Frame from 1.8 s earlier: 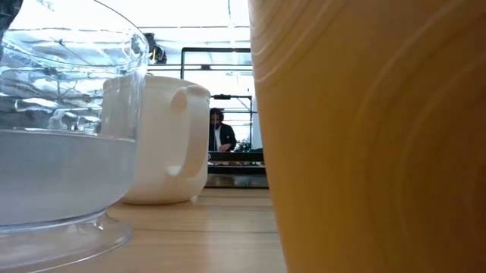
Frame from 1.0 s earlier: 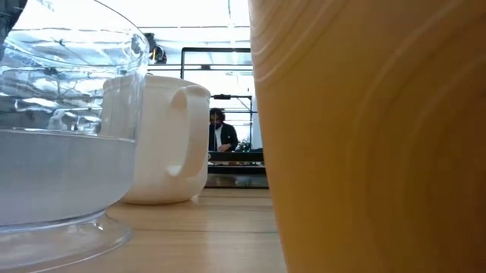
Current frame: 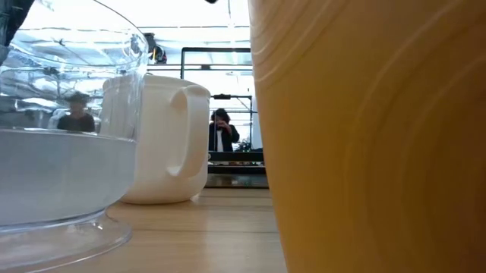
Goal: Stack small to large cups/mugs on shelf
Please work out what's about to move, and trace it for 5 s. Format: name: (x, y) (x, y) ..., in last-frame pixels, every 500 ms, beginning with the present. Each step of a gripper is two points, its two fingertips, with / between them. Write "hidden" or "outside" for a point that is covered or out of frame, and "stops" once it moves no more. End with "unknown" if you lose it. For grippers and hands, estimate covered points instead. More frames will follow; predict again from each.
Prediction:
robot's left gripper: (252, 1)/outside (220, 14)/outside outside outside outside outside outside outside outside outside outside
robot's right gripper: (435, 22)/(404, 59) (393, 18)/(374, 50) (414, 32)/(395, 63) (442, 50)/(417, 81) (434, 64)/(411, 90) (439, 93)/(424, 106) (433, 108)/(433, 109) (429, 105)/(428, 106) (426, 77)/(426, 77) (413, 29)/(413, 29) outside

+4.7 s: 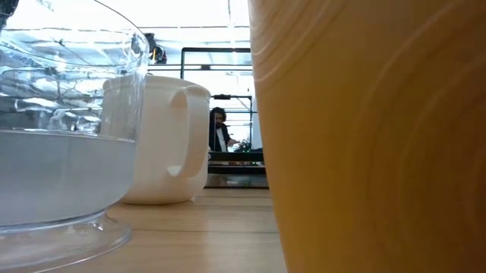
robot's right gripper: (403, 5)/(403, 6) outside outside outside outside outside outside outside outside outside outside

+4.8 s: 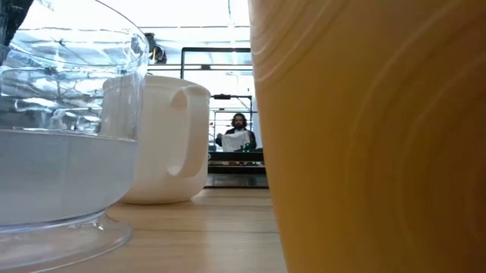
dark green mug: hidden hidden hidden hidden hidden (232, 2) (223, 51) (213, 96) (216, 115) (225, 125) (230, 126)
robot's left gripper: outside outside outside outside outside outside (198, 31)/(198, 26) (190, 70)/(190, 67) (199, 89)/(199, 86) (205, 103)/(205, 99) (209, 105)/(209, 102)

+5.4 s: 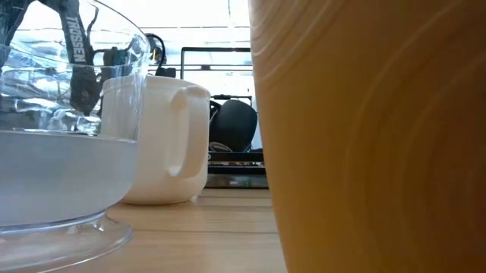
robot's left gripper: (211, 111)/(211, 108) (211, 120)/(211, 117) (211, 127)/(212, 124) (211, 123)/(212, 120) (211, 123)/(212, 120) (216, 115)/(217, 111) (218, 120)/(220, 111) (217, 124)/(220, 114) (215, 128)/(219, 118) (206, 124)/(209, 114) (193, 67)/(192, 50)

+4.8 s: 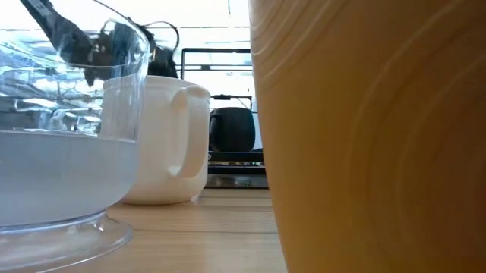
robot's left gripper: (195, 106)/(198, 94) (176, 11)/outside outside outside outside (86, 42)/(68, 19) (117, 46)/(95, 32) (126, 66)/(112, 60) (112, 74)/(94, 67) (117, 104)/(99, 100) (138, 108)/(127, 107)
robot's right gripper: outside outside outside/(339, 5) outside outside outside outside outside outside outside outside

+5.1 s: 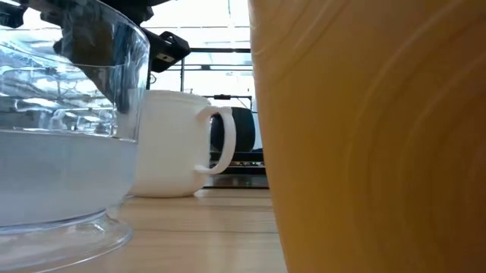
robot's left gripper: (137, 108)/(131, 107) (137, 107)/(136, 107) outside outside outside outside outside outside outside outside outside

